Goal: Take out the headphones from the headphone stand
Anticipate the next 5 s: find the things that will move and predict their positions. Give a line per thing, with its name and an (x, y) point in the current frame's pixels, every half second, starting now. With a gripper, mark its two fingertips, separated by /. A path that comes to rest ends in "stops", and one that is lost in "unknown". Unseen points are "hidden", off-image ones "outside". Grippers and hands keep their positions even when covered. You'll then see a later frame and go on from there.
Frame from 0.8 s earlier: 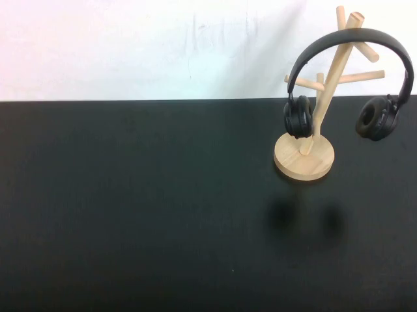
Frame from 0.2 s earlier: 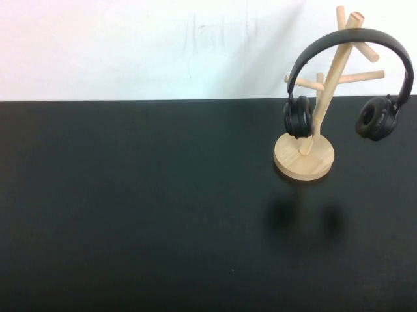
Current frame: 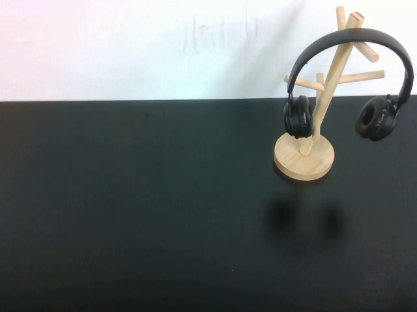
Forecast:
black headphones: (349, 84) (349, 84) (349, 84) (349, 84) (349, 84) (349, 84) (349, 84) (349, 84) (355, 88) (361, 108) (359, 188)
black robot gripper: outside outside outside outside outside outside (395, 114)/(391, 87) (387, 105)/(382, 80) (386, 97)/(386, 81) (390, 105)/(395, 96) (396, 168)/(401, 158)

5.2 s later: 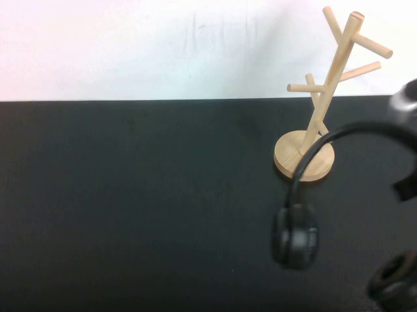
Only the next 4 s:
black headphones: (358, 220) (302, 242) (296, 248) stops
black robot gripper: (399, 194)/(404, 183) (325, 220)/(331, 211) (323, 221)/(331, 209) (355, 233)/(360, 221) outside outside outside outside outside

